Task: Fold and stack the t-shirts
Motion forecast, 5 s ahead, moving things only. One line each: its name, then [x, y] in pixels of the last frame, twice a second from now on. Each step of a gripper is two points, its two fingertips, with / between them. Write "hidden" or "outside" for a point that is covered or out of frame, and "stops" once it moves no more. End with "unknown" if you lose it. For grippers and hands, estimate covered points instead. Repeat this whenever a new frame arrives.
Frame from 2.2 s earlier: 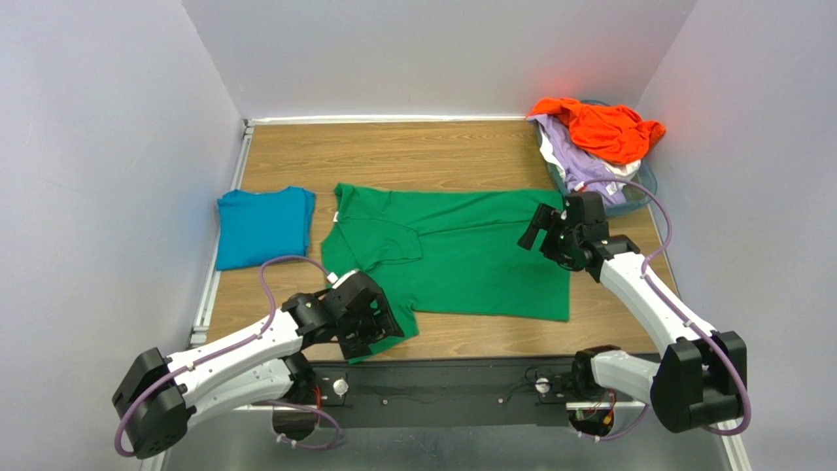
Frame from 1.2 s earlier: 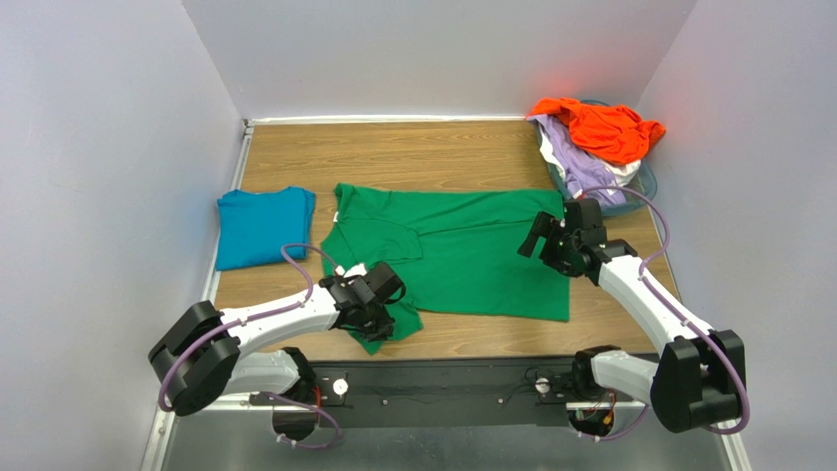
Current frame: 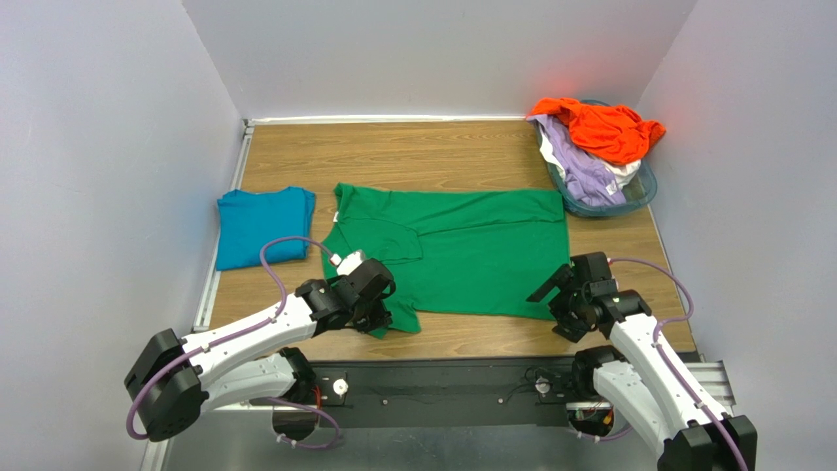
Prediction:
green t-shirt: [439, 255] [440, 255] [441, 254] [442, 252] [445, 247] [447, 238] stops
left gripper: [390, 323]/[385, 327] [389, 321]/[383, 325] [390, 312]/[385, 316] [391, 303]/[386, 307] [391, 273]/[386, 277] [390, 246]/[386, 250] [390, 232]/[386, 236] [388, 223]/[382, 228] [387, 212]/[371, 220] [390, 222]/[360, 235] [387, 237]/[365, 244]
right gripper: [528, 300]/[556, 331] [533, 302]/[555, 330] [539, 305]/[549, 318] [544, 307]/[548, 313] [545, 285]/[549, 290] [541, 264]/[545, 270] [540, 244]/[544, 249] [535, 235]/[541, 241] [527, 224]/[542, 235] [523, 229]/[548, 244] [517, 253]/[545, 266]

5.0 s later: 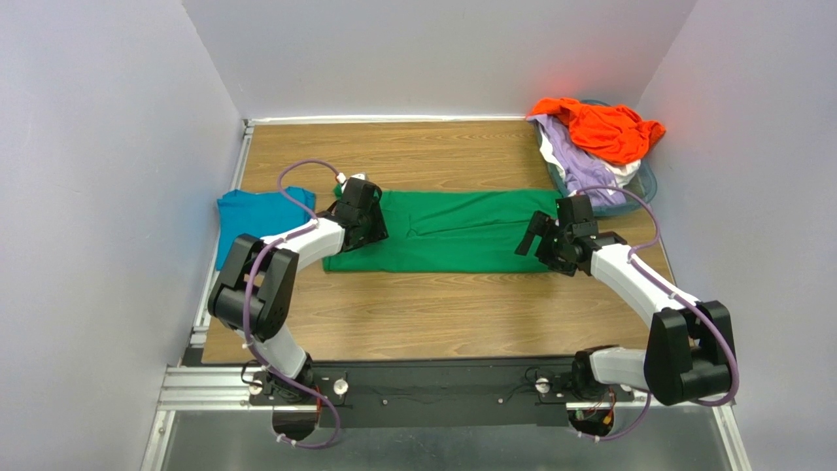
green t-shirt: [447, 232] [447, 232] [447, 232] [447, 232] [447, 232] [447, 232] [449, 228] [449, 237] [439, 257] [430, 255] [426, 242]
left gripper: [387, 237]/[365, 245] [381, 234]/[375, 238] [377, 212]/[371, 216] [373, 205]/[366, 211] [389, 215]/[363, 232] [399, 223]/[367, 241] [411, 203]/[384, 217] [438, 176]/[412, 187] [469, 171]/[439, 182] [464, 160]/[434, 171] [450, 140]/[420, 151]
right gripper: [517, 253]/[545, 266] [518, 256]/[547, 268] [518, 256]/[547, 268] [518, 252]/[546, 264] [517, 230]/[544, 240] [503, 209]/[531, 217] [499, 218]/[527, 225] [470, 282]/[501, 289] [430, 326]/[462, 329] [420, 323]/[454, 328] [434, 304]/[469, 318]

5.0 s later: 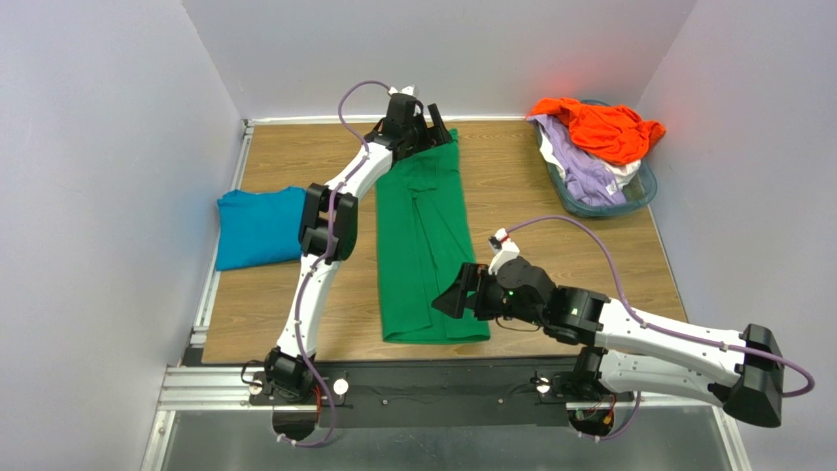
left gripper: [450, 140]/[420, 150] [431, 182]/[400, 194] [398, 297]/[366, 311] [393, 317]/[370, 329] [391, 329]/[386, 334] stops
right gripper: [434, 304]/[469, 318] [451, 298]/[485, 316] [455, 311]/[488, 323] [447, 319]/[479, 327] [436, 327]/[462, 328] [442, 330]/[449, 332] [446, 330]/[451, 332] [439, 327]/[445, 330] [439, 333]/[444, 336] [442, 332]/[447, 335] [446, 330]/[451, 333]

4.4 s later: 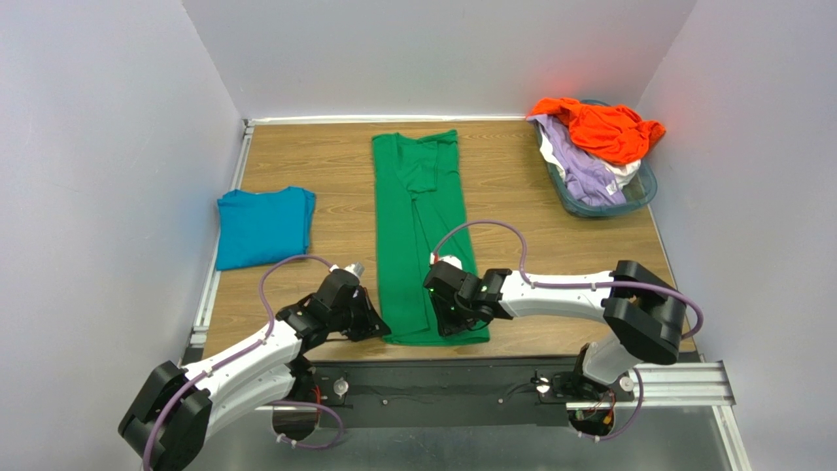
right gripper: [441, 332]/[446, 335] [445, 331]/[450, 333] [447, 329]/[452, 332] [442, 326]/[447, 328] [436, 329]/[441, 332] [424, 333]/[430, 334] [408, 336]/[434, 332] [438, 336]/[467, 335] [466, 341]/[480, 343] [469, 343]/[476, 345] [468, 344]/[473, 346]

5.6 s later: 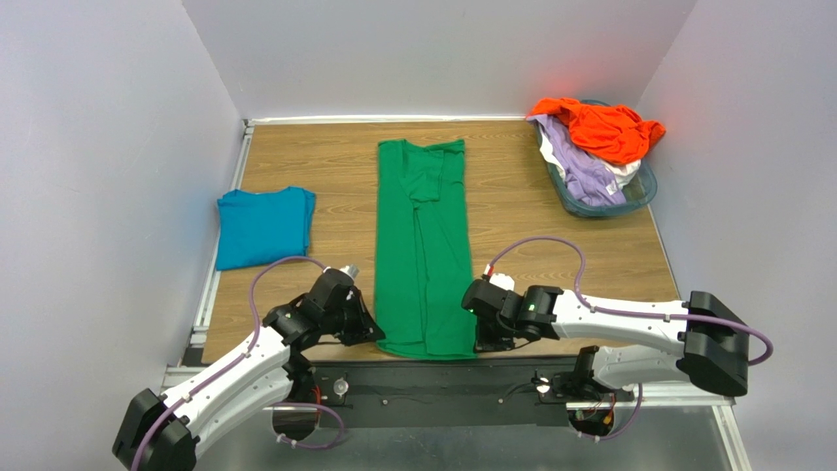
green t-shirt: [424, 251] [422, 241] [422, 221] [423, 212] stops
left gripper: [385, 335]/[381, 339] [398, 306]/[394, 310] [393, 255]/[389, 259] [393, 223]/[389, 227] [392, 211]/[388, 215] [391, 208]/[387, 212] [394, 201]/[382, 208] [397, 201]/[370, 215] [385, 247]/[357, 264] [383, 254]/[357, 268] [383, 258]/[363, 269]
right gripper: [475, 348]/[479, 351] [462, 310]/[466, 313] [457, 260]/[461, 263] [455, 228]/[459, 231] [457, 210]/[461, 213] [459, 206]/[463, 208] [456, 202]/[466, 205] [443, 200]/[469, 202] [419, 214]/[450, 212] [416, 198]/[446, 198] [447, 205]/[477, 210]

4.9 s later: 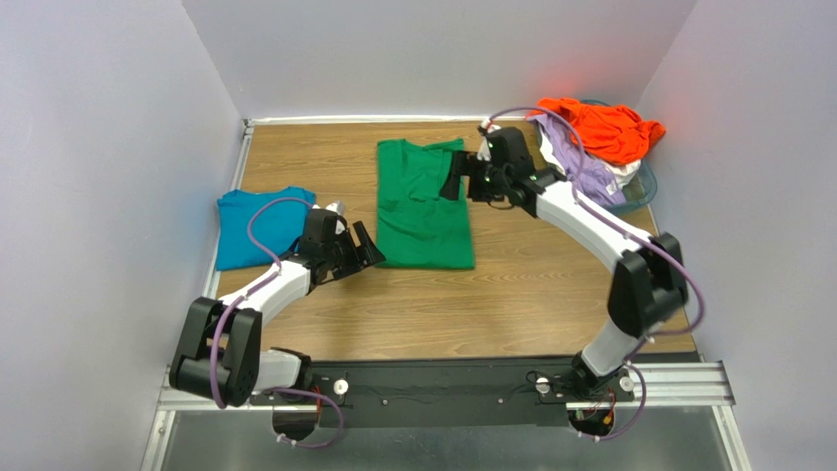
green t-shirt: [424, 205] [424, 205] [423, 207] [422, 208] [422, 208] [420, 213] [422, 228] [413, 241] [407, 245] stops
left gripper: [383, 258]/[361, 270] [382, 259]/[373, 266] [379, 263]/[374, 268] [378, 264]/[374, 268] [378, 264]/[374, 268] [375, 262]/[371, 266] [368, 244]/[364, 248] [362, 240]/[359, 244] [353, 241]/[351, 245] [350, 236]/[348, 240] [359, 211]/[356, 216]
right gripper: [442, 196]/[472, 200] [471, 245]/[500, 251] [466, 256]/[494, 263] [464, 267]/[484, 272] [465, 271]/[474, 275] [464, 268]/[468, 271] [465, 270]/[469, 273] [464, 270]/[467, 273] [457, 260]/[460, 264] [453, 246]/[455, 250] [459, 230]/[461, 234]

